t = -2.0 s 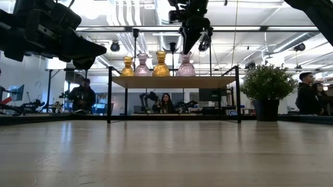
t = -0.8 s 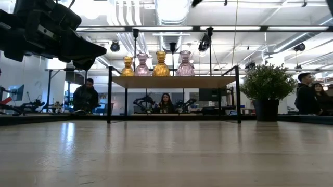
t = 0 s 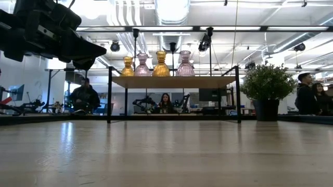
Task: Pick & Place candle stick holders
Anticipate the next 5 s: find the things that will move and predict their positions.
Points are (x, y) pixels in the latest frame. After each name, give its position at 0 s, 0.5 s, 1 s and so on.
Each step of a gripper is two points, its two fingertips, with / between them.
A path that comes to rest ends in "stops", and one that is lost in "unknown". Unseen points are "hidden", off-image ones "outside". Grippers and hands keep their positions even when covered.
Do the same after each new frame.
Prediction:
robot's right gripper: outside (262, 21)/(260, 23) outside outside outside outside outside outside outside outside outside

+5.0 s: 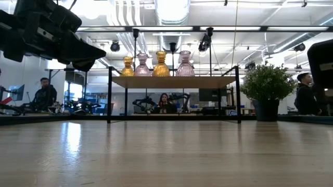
amber ribbed glass candle holder: hidden hidden (323, 65) (260, 63) (199, 61) (203, 60) (206, 59) (206, 62) (206, 64) stops
robot's left gripper: (105, 55)/(104, 54) (104, 56)/(104, 56) (104, 56)/(104, 56) (104, 57)/(104, 57) (104, 60)/(103, 59) stops
robot's right gripper: outside outside outside (201, 52)/(201, 58) (189, 58)/(192, 60) (194, 48)/(197, 50) (198, 58)/(201, 60) (198, 64)/(202, 65) (198, 63)/(202, 65) (196, 66)/(200, 67) (195, 66)/(199, 67)

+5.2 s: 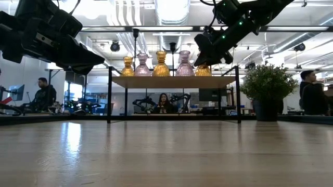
robot's right gripper: (195, 66)/(199, 67) (195, 66)/(198, 67) (194, 65)/(200, 68) (193, 65)/(201, 68) (193, 65)/(200, 67) (192, 61)/(200, 64) (190, 55)/(199, 58) (187, 36)/(195, 40) outside outside outside

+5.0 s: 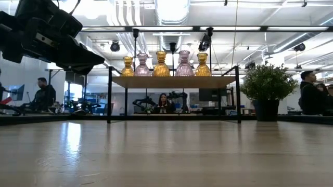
robot's left gripper: (103, 61)/(103, 61) (103, 62)/(102, 62) (103, 62)/(102, 62) (103, 62)/(102, 62) (103, 63)/(102, 62) (103, 63)/(102, 62) (106, 65)/(105, 65) (110, 69)/(110, 69) stops
robot's right gripper: outside outside outside outside outside outside outside outside outside (297, 1)/(296, 3) (219, 16)/(219, 17)

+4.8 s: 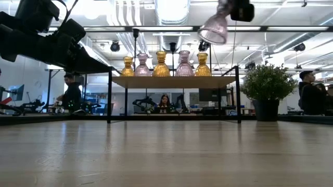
pink ribbed glass candle holder: (217, 22) (217, 31) (217, 39) (217, 43) (222, 49) (221, 57) (220, 64) stops
robot's right gripper: (225, 13)/(225, 14) (220, 26)/(220, 27) (224, 36)/(224, 36) (218, 37)/(218, 37) (224, 40)/(224, 40) (221, 50)/(221, 51) (221, 57)/(221, 58) (219, 59)/(220, 60) (220, 60)/(220, 61) (219, 61)/(220, 62) (217, 61)/(220, 62)

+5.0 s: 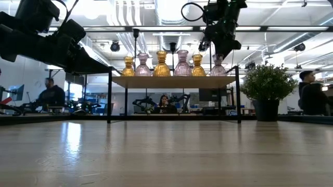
robot's right gripper: (217, 61)/(220, 62) (216, 60)/(219, 62) (216, 48)/(219, 50) (203, 16)/(203, 19) (203, 40)/(202, 41) (203, 53)/(200, 53) (200, 55)/(197, 54) (199, 56)/(197, 56) (199, 56)/(197, 56) (201, 56)/(199, 57) (202, 56)/(200, 56)

